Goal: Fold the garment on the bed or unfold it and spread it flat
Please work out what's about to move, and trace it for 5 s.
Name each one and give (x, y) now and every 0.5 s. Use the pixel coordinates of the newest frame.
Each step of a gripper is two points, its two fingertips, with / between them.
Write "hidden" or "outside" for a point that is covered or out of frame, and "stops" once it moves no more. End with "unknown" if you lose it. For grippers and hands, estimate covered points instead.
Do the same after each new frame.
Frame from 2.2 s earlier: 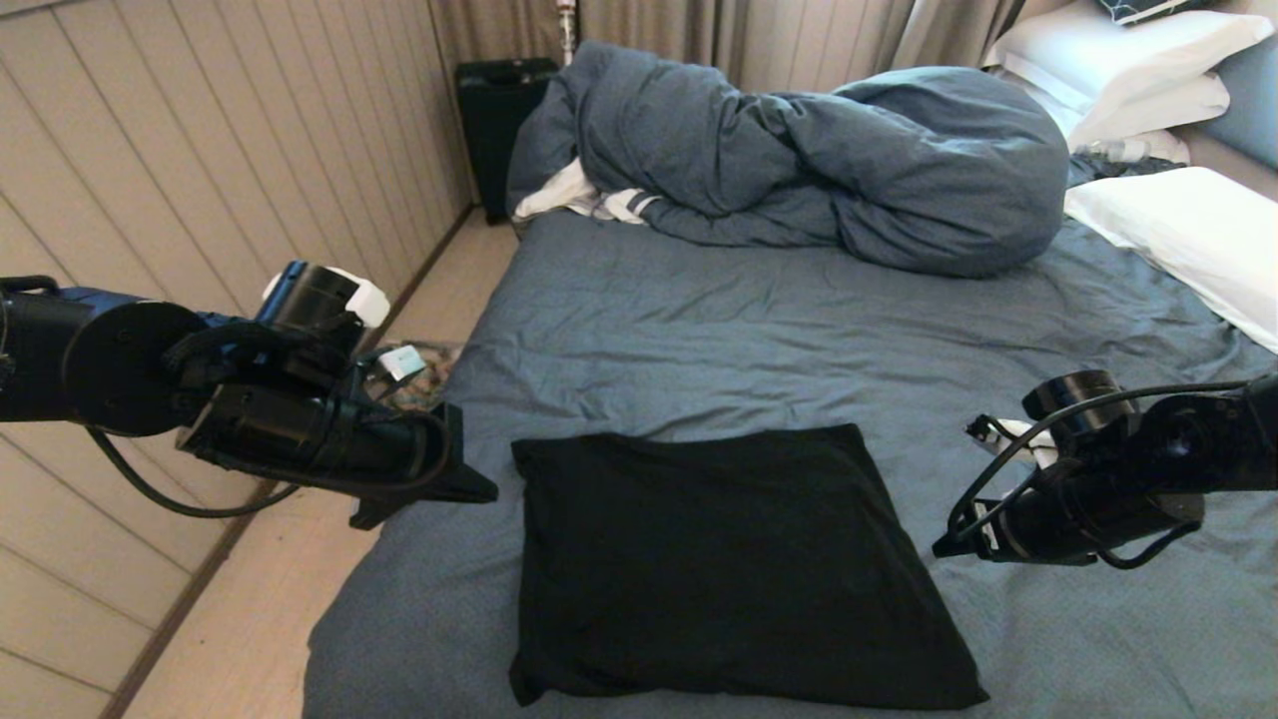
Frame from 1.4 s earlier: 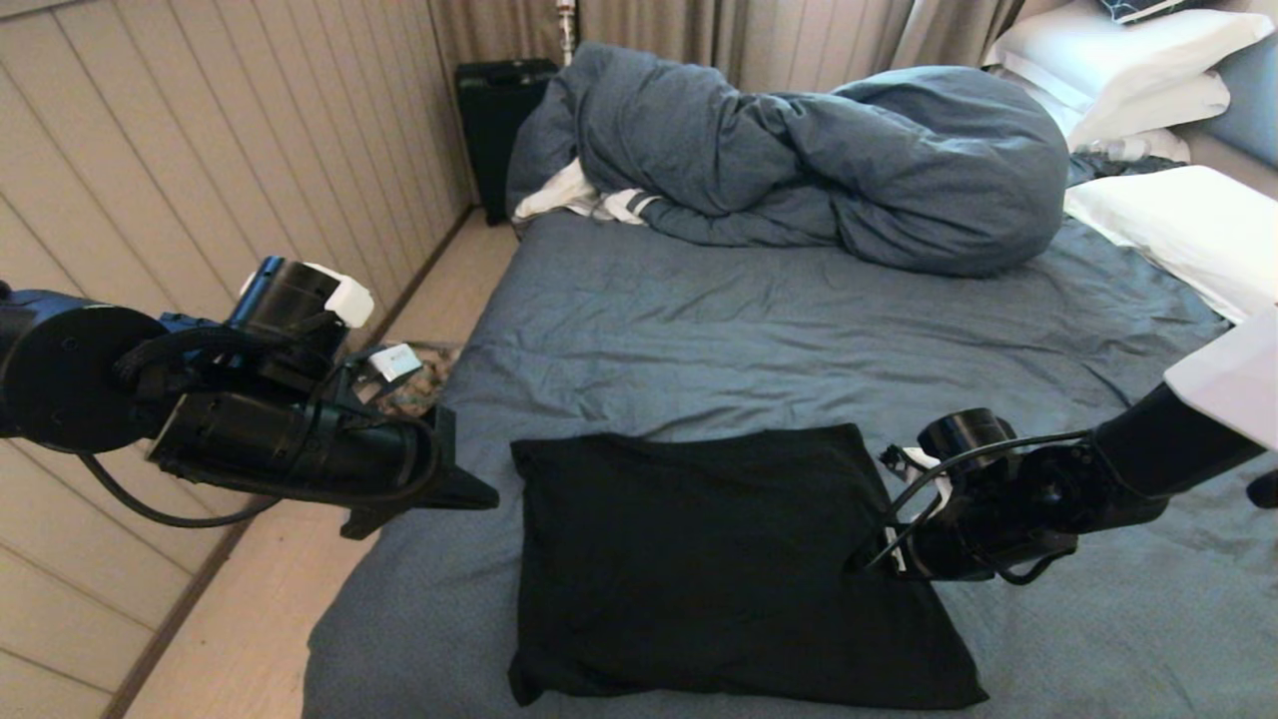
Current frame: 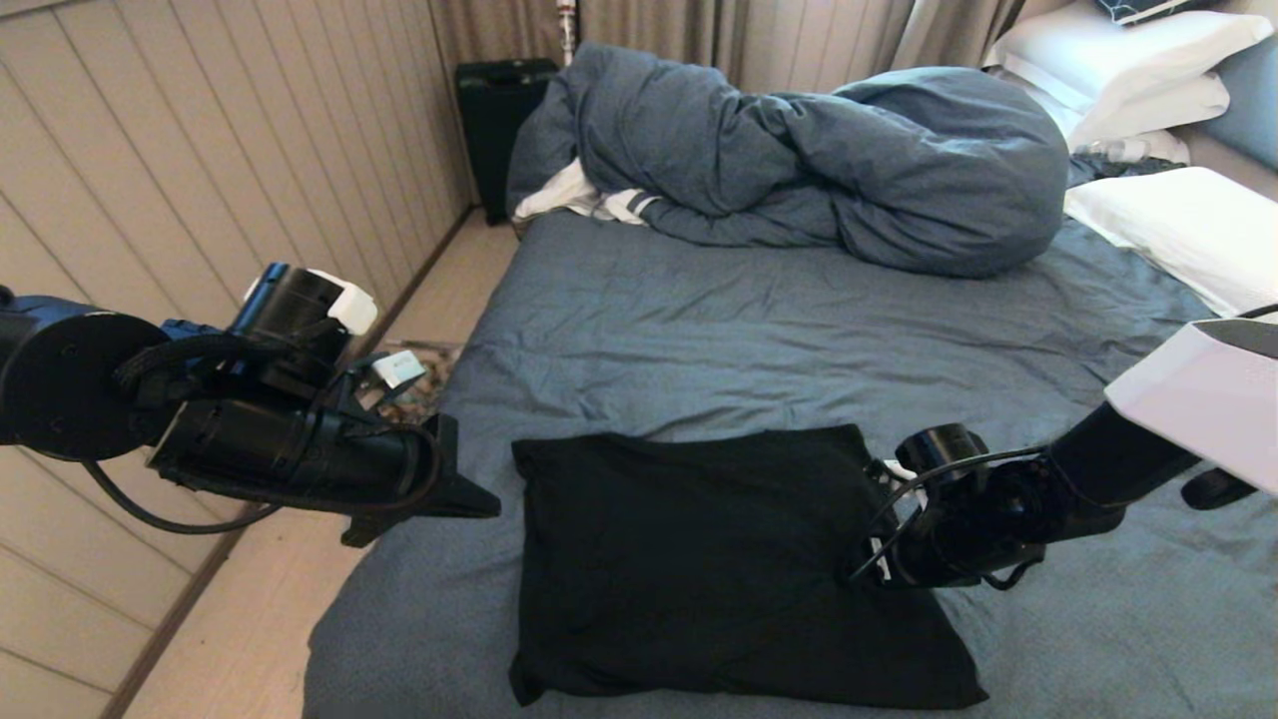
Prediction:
black garment: (725, 569) (725, 569) (729, 571) (776, 576) (823, 581) (865, 585) (848, 585) (830, 585) (813, 585) (802, 587) (794, 589)
robot's left gripper: (492, 509)/(494, 508) (492, 508)/(493, 507) (492, 508)/(493, 507) (496, 515)/(497, 514) (500, 519)/(501, 518) (507, 529)/(509, 529) (511, 535)/(512, 534) (515, 540)/(516, 539) (518, 544)/(520, 544) (526, 557)/(527, 557) (529, 562)/(531, 562)
robot's right gripper: (836, 580)/(914, 576) (844, 592)/(888, 588) (864, 586)/(869, 586) (893, 566)/(897, 566) (949, 573)/(954, 573) (1025, 571)/(1030, 571) (1052, 560)/(1057, 560) (957, 530)/(961, 529) (835, 549)/(839, 547) (770, 552)/(774, 550) (742, 565)/(746, 562)

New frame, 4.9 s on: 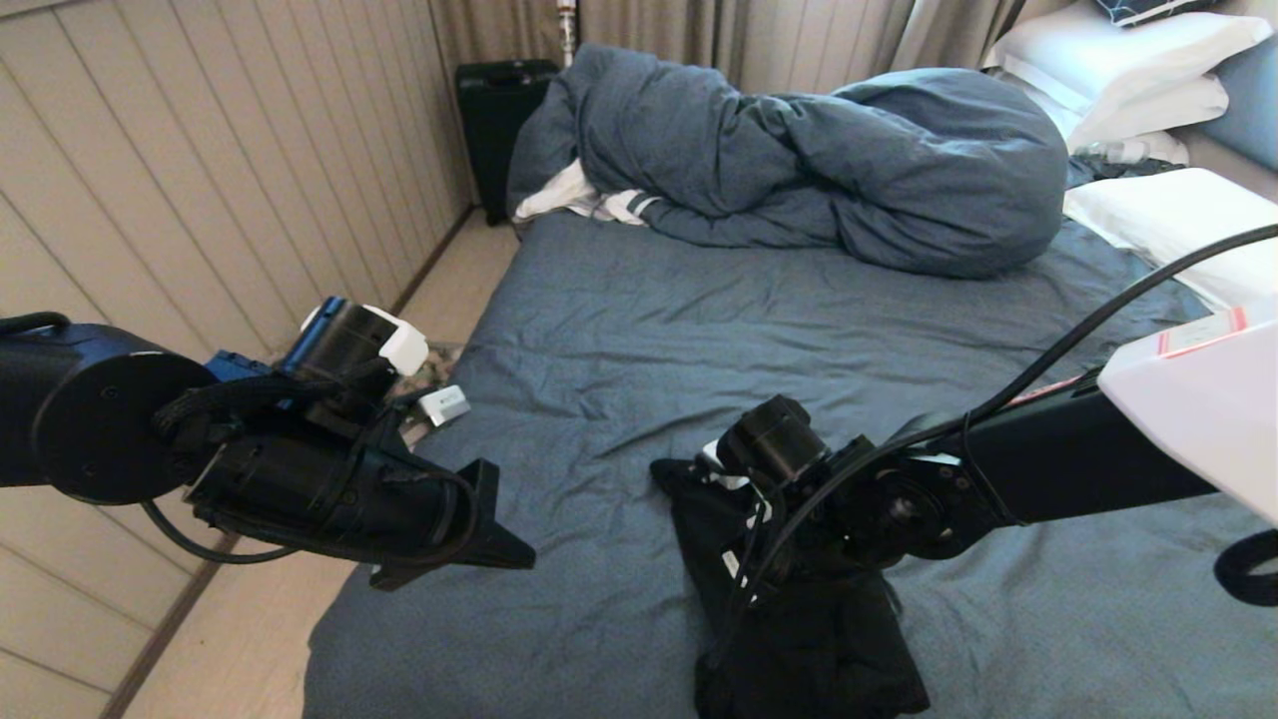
robot's right gripper: (743, 563)/(747, 561) (724, 579)/(760, 554) (718, 566)/(768, 533) (801, 509)/(804, 507) (834, 561)/(837, 560) (808, 585)/(810, 584) (764, 642)/(766, 641) (731, 676)/(733, 674) (709, 665)/(711, 663) (729, 626)/(732, 624) (776, 597)/(779, 596)

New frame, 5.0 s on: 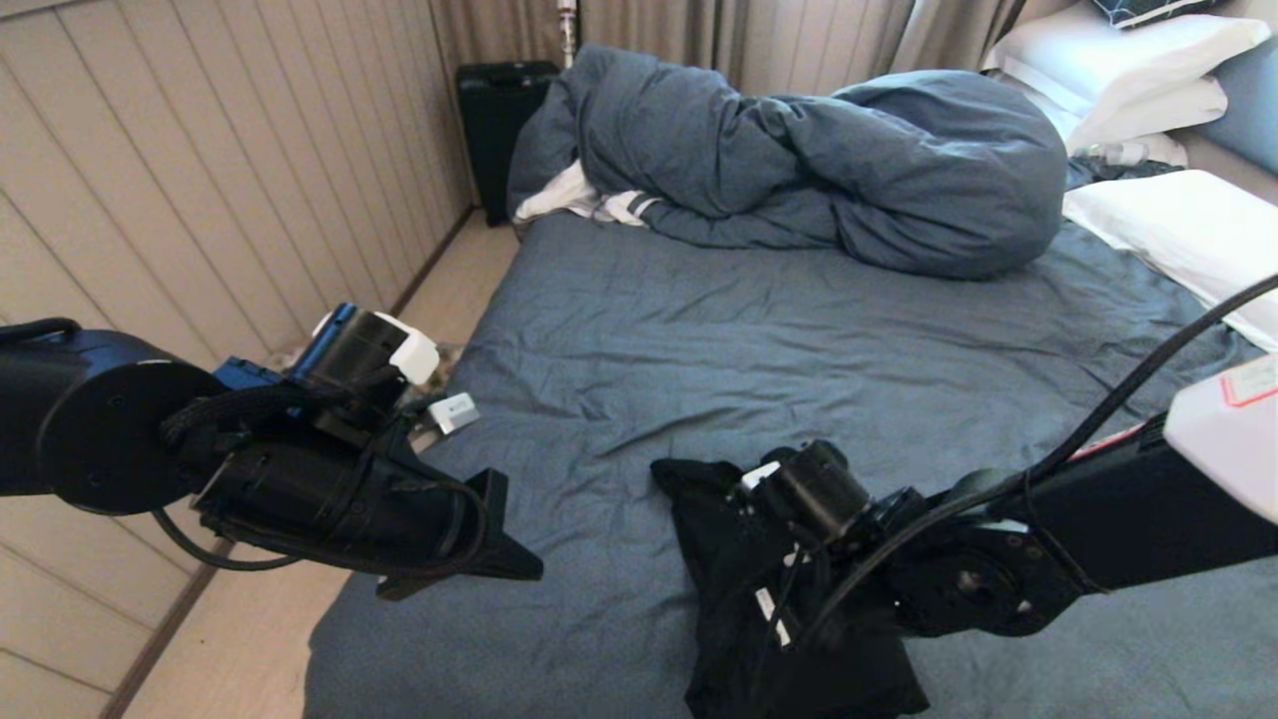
robot's left gripper: (536, 571)/(537, 571) (536, 573)/(538, 572) (536, 573)/(538, 573) (541, 580)/(543, 580) (542, 582)/(543, 581) (542, 583)/(544, 583) (543, 584)/(544, 583) (532, 571)/(533, 570) (400, 513)/(402, 513) (122, 552)/(124, 551) outside
robot's right gripper: (776, 597)/(779, 596) (840, 551)/(843, 550) (856, 506)/(859, 505) (826, 492)/(829, 492) (764, 471)/(766, 470) (716, 473)/(718, 472) (679, 456)/(681, 455) (712, 412)/(714, 411) (855, 383)/(858, 382) (1142, 459)/(1147, 458) outside

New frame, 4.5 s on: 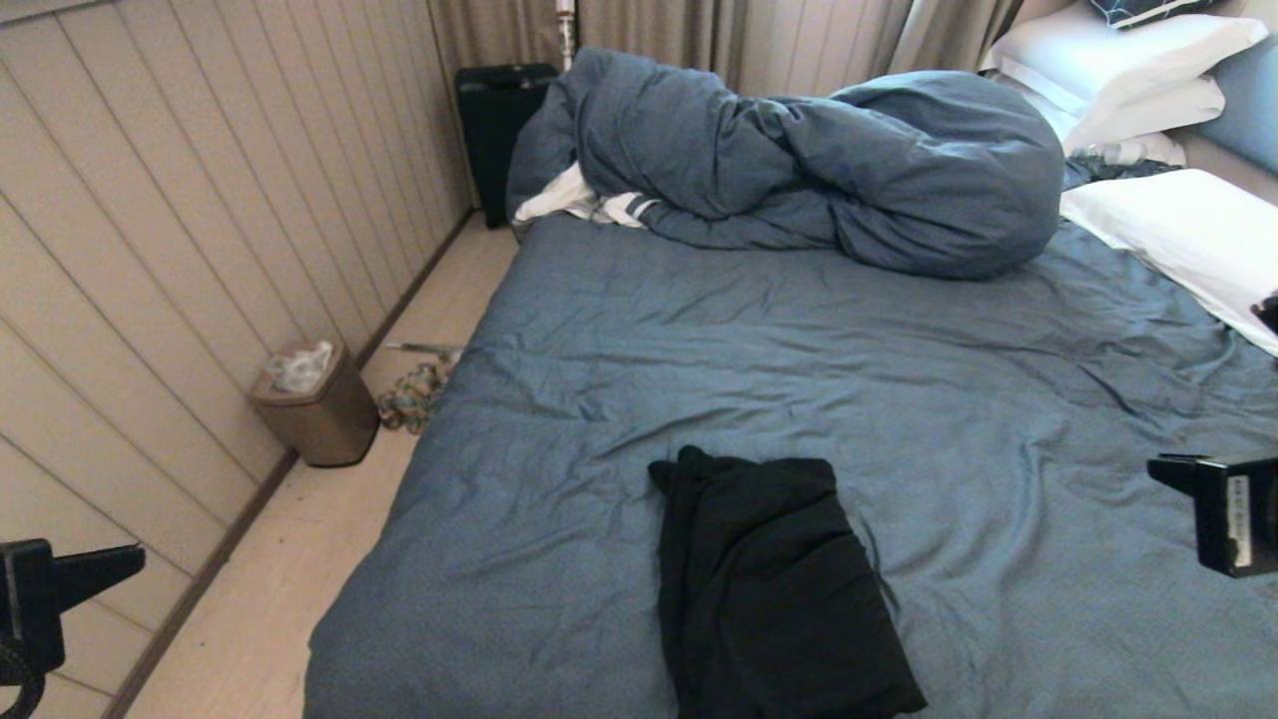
robot's left gripper: (132, 549)/(134, 549) outside outside outside outside outside outside outside stops
robot's right gripper: (1128, 455)/(1133, 454) outside outside outside outside outside outside outside/(1011, 495) outside outside outside

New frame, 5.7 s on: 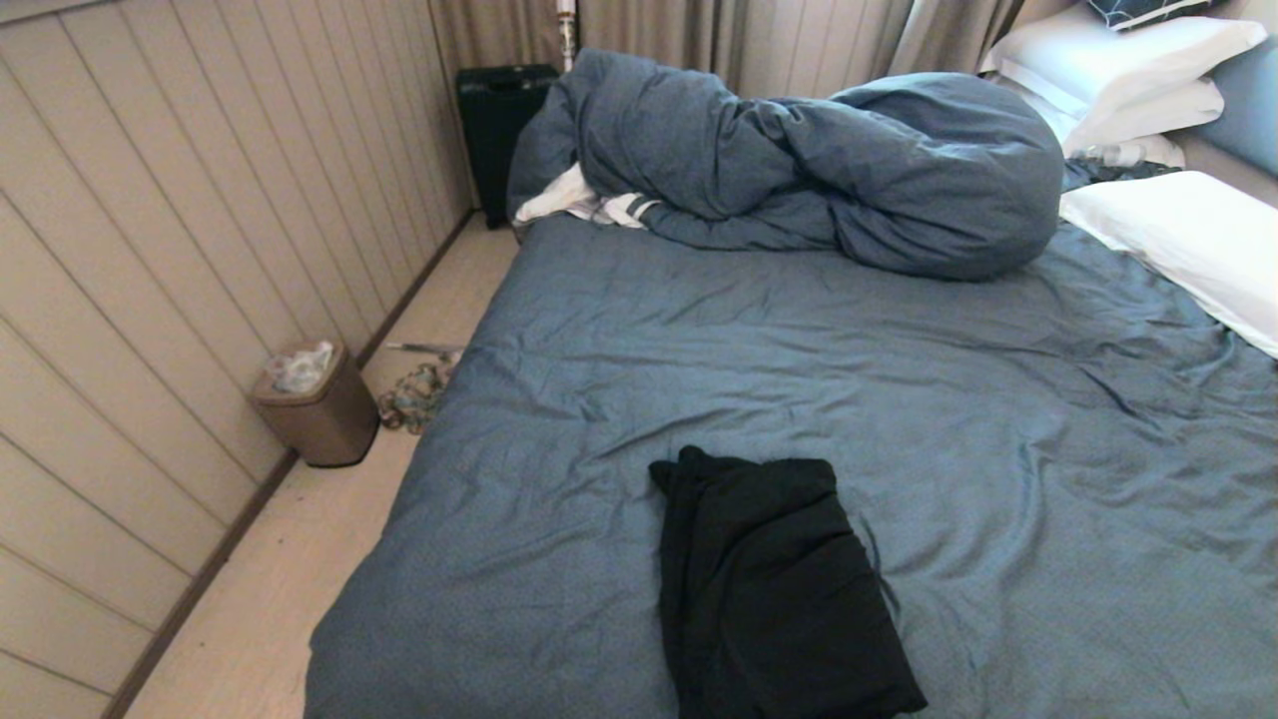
robot's left gripper: outside outside outside outside outside (215, 473)/(216, 473) (419, 524)/(421, 524) (415, 533)/(416, 533) (411, 540)/(412, 540) stops
robot's right gripper: outside outside outside outside outside (1100, 454)/(1104, 454) (845, 511)/(848, 510) (761, 577)/(764, 575) (687, 578)/(740, 551) (664, 590)/(732, 552) (674, 597)/(732, 562)

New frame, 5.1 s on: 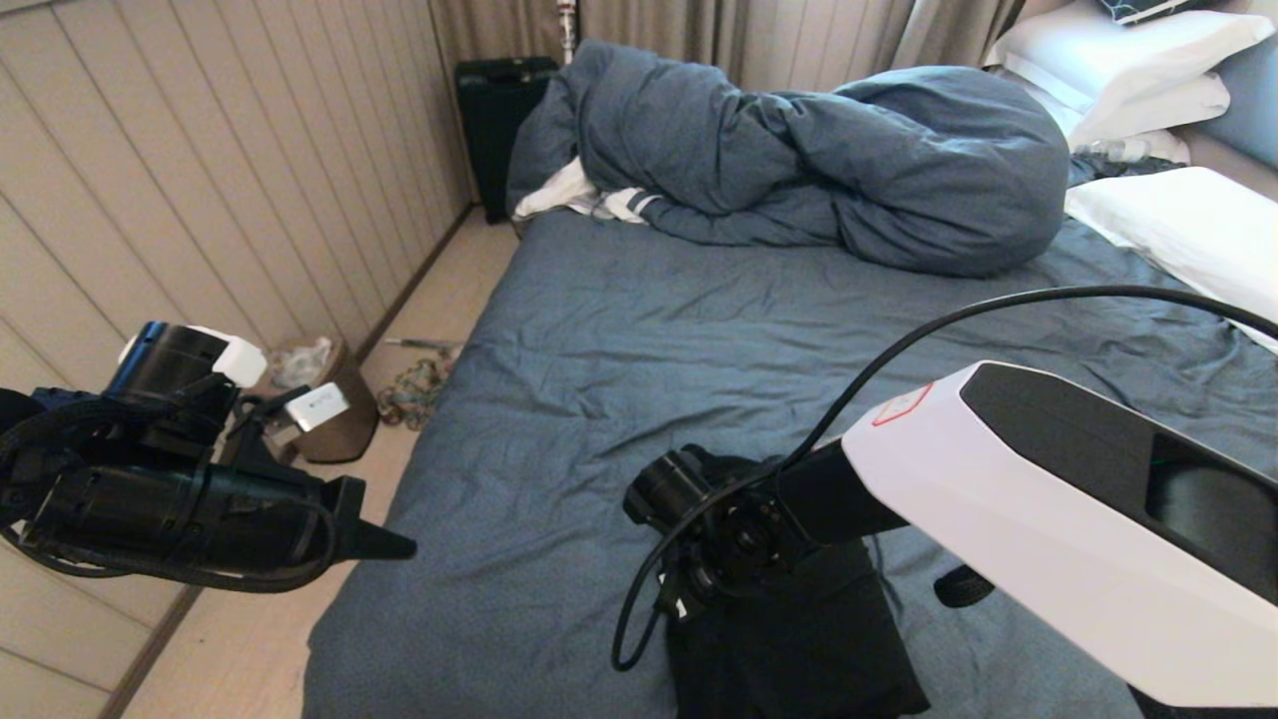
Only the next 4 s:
robot's left gripper: (408, 549)/(409, 548) (413, 557)/(415, 557) (415, 560)/(416, 560) (427, 573)/(428, 573) (430, 577)/(431, 577) (435, 585)/(436, 585) (439, 591)/(441, 591) stops
robot's right gripper: (677, 595)/(729, 564) (703, 577)/(707, 574) (726, 554)/(731, 551) (784, 507)/(789, 505) (763, 515)/(768, 512) (717, 536)/(721, 534) (702, 564)/(737, 543) (680, 586)/(742, 547) (691, 600)/(742, 565)

